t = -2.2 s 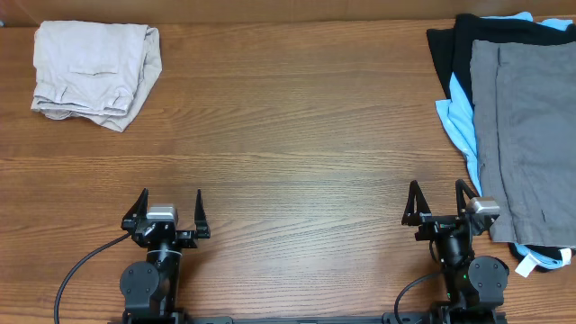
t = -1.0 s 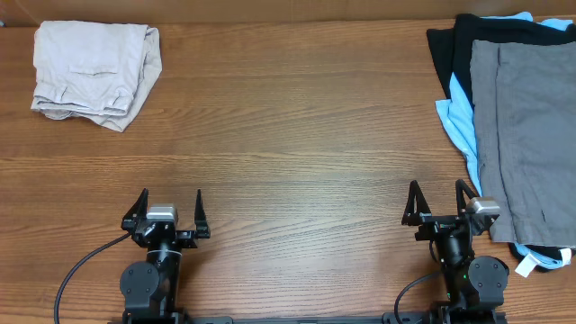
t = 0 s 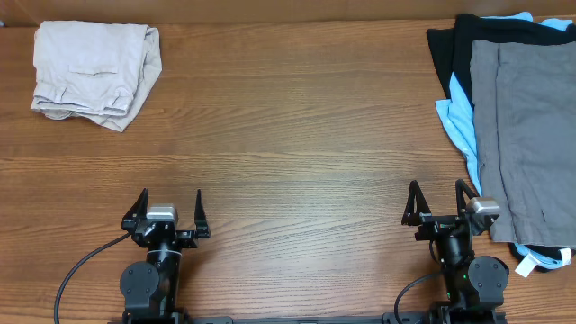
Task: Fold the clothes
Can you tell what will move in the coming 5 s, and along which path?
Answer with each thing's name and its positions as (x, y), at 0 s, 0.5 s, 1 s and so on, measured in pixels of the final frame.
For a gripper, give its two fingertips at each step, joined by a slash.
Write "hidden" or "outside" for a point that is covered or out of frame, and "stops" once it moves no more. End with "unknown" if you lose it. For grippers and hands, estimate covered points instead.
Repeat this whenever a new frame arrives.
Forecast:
robot's left gripper: (148, 190)/(198, 191) (148, 190)/(198, 191) (147, 189)/(197, 190) (135, 187)/(188, 184) (123, 157)/(179, 153) (130, 114)/(185, 111) (161, 117)/(206, 113) (168, 120)/(211, 115) (167, 112)/(210, 108) (167, 108)/(210, 104) (167, 107)/(209, 103)
robot's right gripper: (412, 183)/(456, 181) (412, 183)/(456, 181) (412, 182)/(456, 181) (419, 178)/(464, 175) (432, 178)/(481, 175) (433, 146)/(483, 152) (406, 139)/(450, 150) (467, 145)/(504, 172) (510, 168)/(542, 197) (500, 182)/(526, 205) (510, 197)/(511, 197)

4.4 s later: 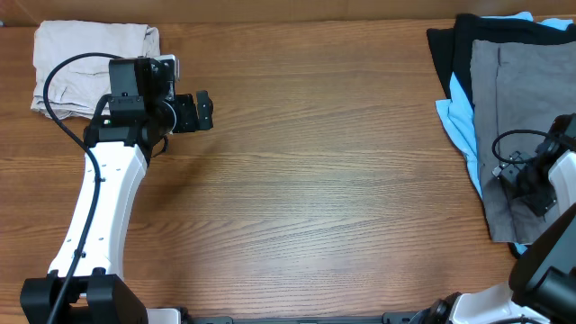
grey shorts: (533, 141) (533, 140) (533, 140) (508, 130) (447, 125) (388, 134) (380, 137) (378, 137) (378, 137) (379, 136) (374, 128)
robot's left gripper: (167, 108)/(210, 104) (167, 108)/(210, 104) (167, 101)/(207, 97) (165, 92)/(201, 89) (139, 75)/(180, 69) (139, 91)/(181, 84) (230, 122)/(263, 129) (273, 158)/(295, 171) (272, 162)/(284, 168) (287, 174)/(288, 174) (306, 96)/(306, 96)
robot's right gripper: (502, 178)/(530, 203) (509, 196)/(512, 198) (507, 192)/(507, 192) (474, 134)/(474, 134) (366, 121)/(366, 121) (336, 134)/(343, 135) (366, 133)/(385, 140) (399, 130)/(417, 139) stops

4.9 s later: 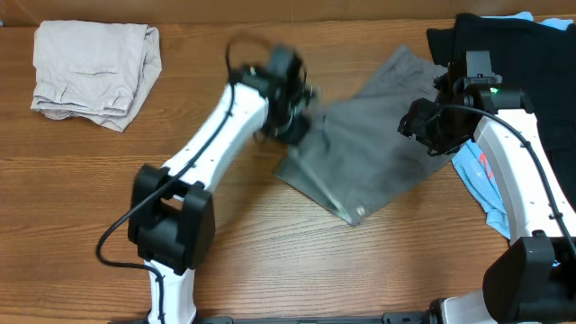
grey shorts: (378, 135) (357, 102) (337, 69) (306, 69) (268, 92) (261, 112) (268, 108) (269, 107) (271, 104) (274, 94) (273, 75)
robot's left gripper: (297, 136)/(297, 136) outside outside outside (217, 11)/(217, 11) outside outside outside outside outside outside
robot's right gripper: (399, 130)/(420, 140) (380, 111)/(394, 118) (292, 75)/(307, 81) (316, 63)/(333, 80) (341, 62)/(356, 74) (272, 102)/(289, 109) (226, 104)/(250, 114) (234, 116)/(258, 131) (234, 130)/(253, 142) (261, 118)/(279, 128) (252, 114)/(275, 118)

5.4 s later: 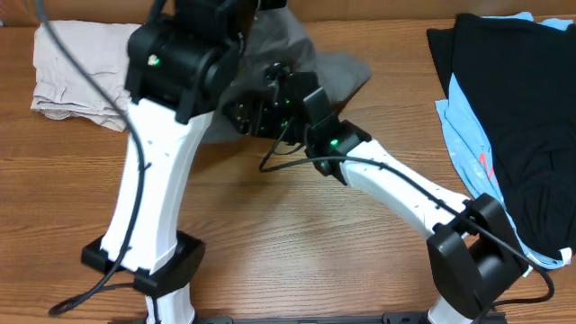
grey shorts: (272, 77) (286, 80) (304, 81) (312, 79) (313, 79) (308, 75) (302, 64) (302, 68) (305, 83) (318, 96) (319, 101)
robot's left gripper: outside outside outside outside outside outside outside outside outside (231, 23)/(231, 23) (222, 53)/(222, 53)
robot's right gripper: (224, 111)/(245, 114) (213, 107)/(234, 112) (238, 69)/(256, 84) (250, 95)/(261, 106) (253, 120)/(259, 123) (275, 115)/(281, 119) (278, 117)/(283, 120) (227, 104)/(248, 105) (222, 105)/(251, 107) (275, 91)/(302, 101) (258, 119)/(282, 126)

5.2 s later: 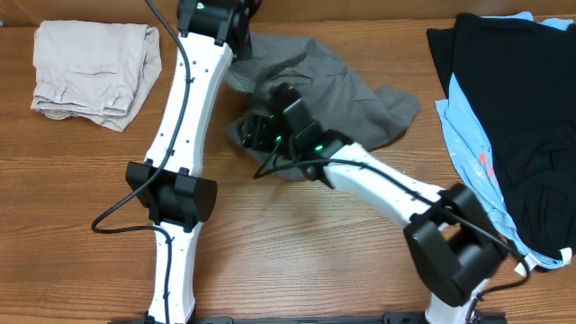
grey shorts: (319, 103) (306, 104) (293, 106) (282, 108) (281, 108) (280, 108) (279, 105) (279, 98) (282, 100) (284, 101) (288, 103)
robot's left gripper: (215, 51)/(215, 51) (188, 53)/(188, 53) (153, 81)/(153, 81) (178, 87)/(179, 87) (168, 76)/(168, 76) (166, 74)/(166, 74) (161, 76)/(161, 76) (161, 94)/(161, 94) (184, 110)/(184, 110) stops
robot's right gripper: (240, 129)/(265, 133) (263, 149)/(290, 153) (309, 138)/(328, 149) (352, 133)/(369, 143) (256, 141)/(281, 139) (235, 164)/(260, 158) (280, 160)/(280, 160) (342, 131)/(343, 131) (310, 137)/(324, 139) (296, 166)/(325, 167) (348, 168)/(351, 169)

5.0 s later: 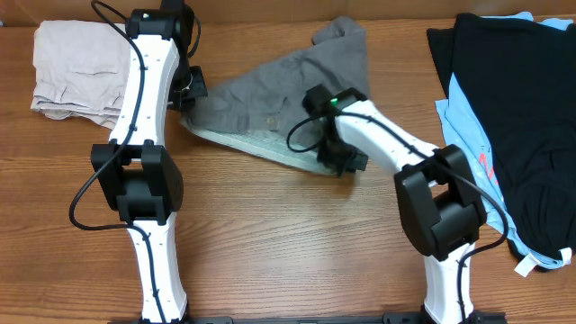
grey shorts: (288, 103) (297, 90) (298, 93) (289, 150) (284, 168) (289, 155) stops
robot's left gripper: (184, 110)/(185, 110) (180, 60)/(180, 60) outside (90, 64)/(90, 64) (150, 92)/(151, 91) (167, 46)/(193, 38) (166, 46)/(208, 36) (164, 65)/(210, 64) (156, 87)/(203, 86) (146, 107)/(198, 104) (134, 108)/(193, 105)
robot's right gripper: (348, 168)/(351, 169) (408, 75)/(408, 75) (501, 41)/(501, 41) (524, 111)/(524, 111) (417, 105)/(417, 105) (380, 48)/(406, 55) (369, 64)/(407, 74) (348, 102)/(389, 115) (320, 126)/(365, 133) (341, 116)/(387, 126) (365, 131)/(416, 143)

